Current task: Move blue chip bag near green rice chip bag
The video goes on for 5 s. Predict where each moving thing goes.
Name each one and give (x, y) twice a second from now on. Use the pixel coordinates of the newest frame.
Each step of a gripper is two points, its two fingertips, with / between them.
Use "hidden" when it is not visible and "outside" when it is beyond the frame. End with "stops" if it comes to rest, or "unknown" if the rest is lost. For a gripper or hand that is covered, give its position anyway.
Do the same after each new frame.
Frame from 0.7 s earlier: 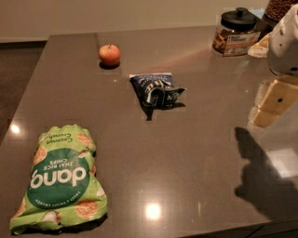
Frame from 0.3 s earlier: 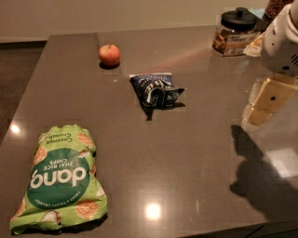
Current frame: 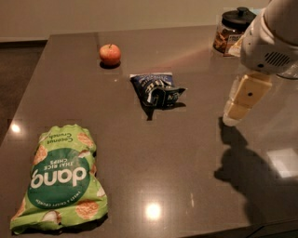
blue chip bag: (156, 90) (156, 90) (156, 90) (156, 90) (156, 90) (155, 91) (152, 99) (145, 112) (136, 128) (126, 135) (119, 139)
robot gripper: (228, 123)/(228, 53) (200, 119)/(204, 58) (180, 116)/(186, 63) (165, 114)/(171, 67) (154, 119)/(162, 74) (152, 106)/(156, 88) (150, 102)/(152, 93) (147, 107)/(149, 99) (140, 121)/(142, 113) (132, 129)/(134, 120) (125, 132)/(127, 124)

